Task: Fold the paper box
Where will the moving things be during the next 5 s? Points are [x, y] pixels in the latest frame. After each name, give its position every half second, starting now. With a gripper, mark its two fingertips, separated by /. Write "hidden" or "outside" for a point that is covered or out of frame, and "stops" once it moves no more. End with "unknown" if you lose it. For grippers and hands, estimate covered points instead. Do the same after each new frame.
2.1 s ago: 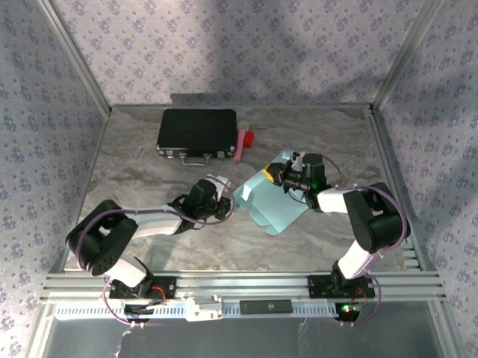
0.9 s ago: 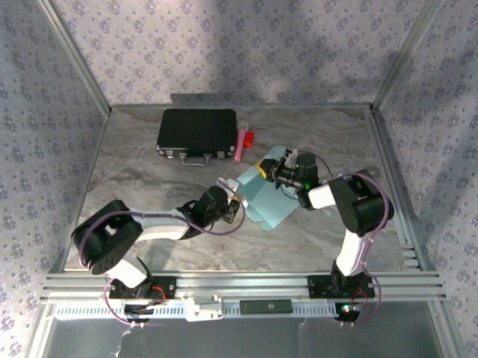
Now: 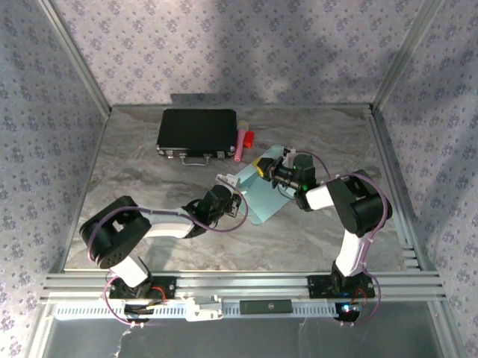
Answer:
light blue paper box: [266, 184] [261, 182] [257, 180] [255, 179] [254, 179] stops
robot's left gripper: [233, 192]/[238, 194] [229, 190]/[236, 192] [222, 187]/[229, 188] [219, 185]/[227, 187] [220, 182]/[228, 183] [219, 182]/[228, 183] [219, 181]/[226, 181] [219, 178]/[223, 178] [220, 176]/[222, 176] stops
robot's right gripper: [253, 164]/[253, 164] [250, 164]/[250, 164] [245, 160]/[245, 160] [242, 158]/[242, 159] stops

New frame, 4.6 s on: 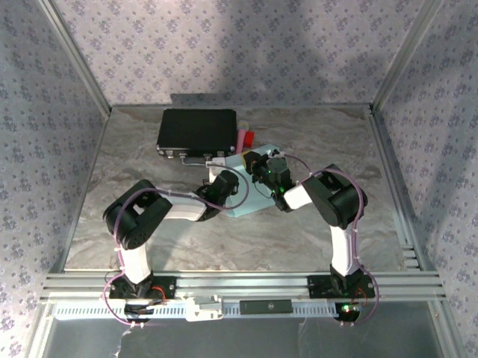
robot's left gripper: [220, 174]/[221, 174] [219, 175]/[220, 175] [219, 175]/[224, 175] [219, 178]/[224, 180] [218, 182]/[223, 184] [218, 185]/[221, 187] [219, 186]/[222, 188] [226, 183]/[228, 185] [191, 181]/[194, 182] [210, 177]/[211, 177] [220, 182]/[222, 183]

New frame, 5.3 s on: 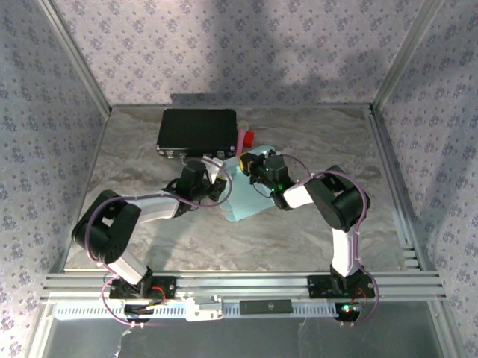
light blue paper box: [249, 181] [249, 181] [250, 179] [250, 178] [247, 177] [244, 175] [236, 178] [233, 179] [233, 177] [234, 175] [238, 175]
robot's left gripper: [223, 181]/[225, 181] [225, 181]/[225, 181] [226, 178]/[227, 179] [227, 176]/[227, 176] [225, 174]/[228, 175] [224, 171]/[225, 171] [222, 168]/[222, 168] [220, 166]/[220, 166] [218, 166]/[218, 166] [219, 165]/[219, 165] [214, 170]/[219, 171]
robot's right gripper: [238, 158]/[238, 158] [239, 157]/[239, 158] [240, 156]/[240, 157] [241, 155]/[241, 155] [241, 153]/[241, 154] [241, 152]/[241, 152] [239, 150]/[238, 154] [237, 151]/[237, 158] [239, 149]/[240, 158] [240, 148]/[240, 152] [241, 147]/[241, 147]

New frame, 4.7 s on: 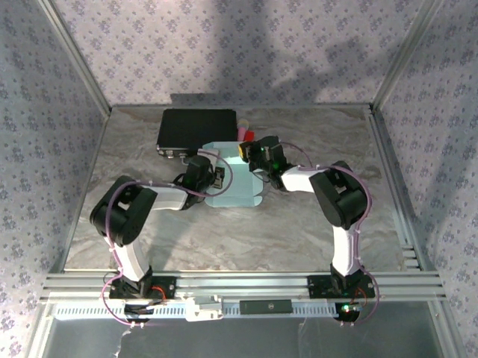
light blue paper box: [234, 174] [241, 176] [247, 178] [251, 178] [253, 178] [255, 177] [256, 177] [255, 176] [253, 176] [250, 176] [249, 176]
robot's left gripper: [219, 169]/[222, 169] [210, 170]/[215, 172] [205, 173]/[208, 173] [211, 177]/[213, 178] [218, 171]/[222, 174] [221, 171]/[228, 177] [228, 170]/[234, 175] [225, 168]/[235, 172] [226, 165]/[231, 166] [226, 162]/[228, 163] [224, 159]/[226, 160]
robot's right gripper: [240, 147]/[240, 147] [244, 146]/[244, 147] [251, 150]/[251, 151] [253, 156]/[253, 156] [253, 154]/[253, 154] [253, 154]/[253, 154] [253, 154]/[253, 154] [251, 153]/[251, 154] [251, 153]/[251, 153] [250, 153]/[250, 153] [247, 154]/[247, 154]

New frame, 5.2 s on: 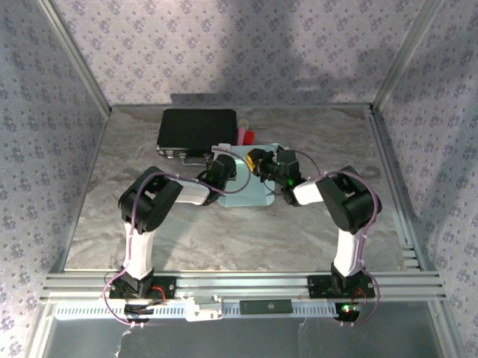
light blue paper box: [248, 175] [243, 166] [240, 178] [237, 191] stops
robot's left gripper: [225, 160]/[226, 161] [217, 153]/[219, 153] [208, 174]/[210, 174] [209, 176]/[211, 176] [211, 177]/[213, 177] [211, 177]/[212, 177] [211, 176]/[213, 176] stops
robot's right gripper: [246, 153]/[247, 159] [287, 126]/[293, 135] [272, 153]/[281, 160] [258, 154]/[267, 162] [253, 154]/[258, 160] [263, 157]/[270, 165] [255, 160]/[261, 167] [255, 159]/[257, 162] [270, 174]/[277, 182] [263, 182]/[268, 188] [250, 178]/[255, 182]

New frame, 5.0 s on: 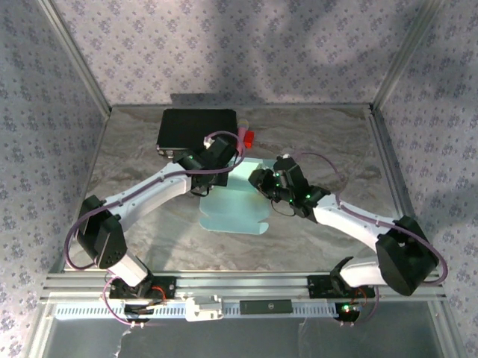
light blue paper box: [238, 194] [237, 177] [237, 180] [233, 182] [233, 183] [234, 183] [236, 183] [237, 182] [239, 181] stops
robot's left gripper: [213, 173]/[215, 174] [212, 159]/[213, 160] [218, 162]/[220, 162] stops
robot's right gripper: [250, 178]/[255, 182] [300, 141]/[305, 144] [282, 154]/[284, 155] [274, 161]/[276, 161] [267, 163]/[270, 163] [263, 161]/[266, 161] [261, 163]/[267, 162] [262, 161]/[266, 160] [264, 161]/[265, 161] stops

